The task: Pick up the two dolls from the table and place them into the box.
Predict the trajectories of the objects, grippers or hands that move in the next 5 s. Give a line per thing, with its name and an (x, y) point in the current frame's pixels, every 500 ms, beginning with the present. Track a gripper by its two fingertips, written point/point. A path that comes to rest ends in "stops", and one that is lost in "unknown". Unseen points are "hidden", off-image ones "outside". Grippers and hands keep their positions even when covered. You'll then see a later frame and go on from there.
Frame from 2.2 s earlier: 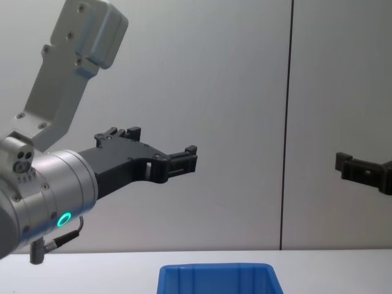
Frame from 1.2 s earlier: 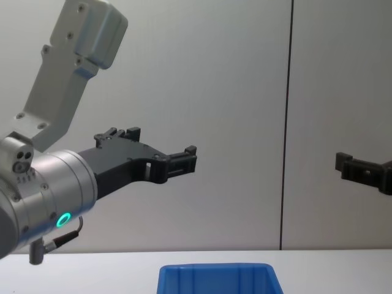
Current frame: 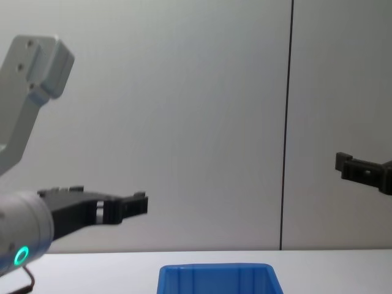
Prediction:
pink toy pig: hidden hidden hidden hidden hidden hidden hidden hidden (107, 252) (152, 211) (179, 187)
left gripper: (79, 194)/(142, 200) (62, 244)/(126, 247) (56, 280)/(118, 282) outside outside outside outside outside (98, 260)/(119, 263) (144, 220)/(165, 224) (170, 193)/(194, 199)

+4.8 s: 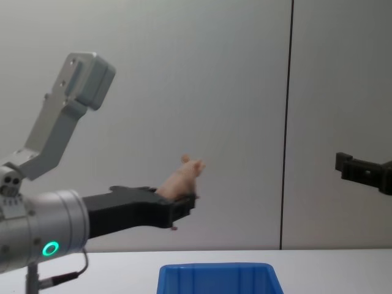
left gripper: (172, 195)/(192, 200) (168, 190)/(197, 198) (164, 185)/(202, 196) (160, 179)/(207, 195) (120, 171)/(169, 188) (98, 167)/(150, 183) (91, 165)/(143, 181) stops
right gripper: (340, 161)/(391, 145) (340, 161)/(391, 145) (340, 161)/(391, 145) (340, 161)/(391, 145) (345, 163)/(391, 147) (371, 186)/(391, 170) outside outside outside outside outside

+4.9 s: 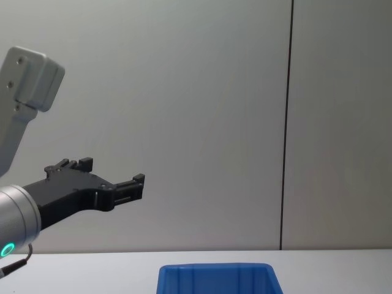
blue toy: hidden hidden hidden hidden (380, 283) (330, 278) (280, 274) (251, 271) hidden hidden hidden
right gripper: outside outside outside outside outside outside outside (232, 247)/(260, 233) (235, 255)/(277, 237) (257, 249)/(304, 232) outside

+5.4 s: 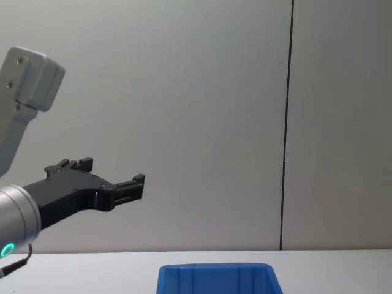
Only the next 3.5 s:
brown toy lion: hidden hidden hidden hidden hidden (337, 282) (309, 244) hidden
right gripper: outside outside outside outside outside outside (291, 262)/(313, 253) (241, 247)/(269, 234)

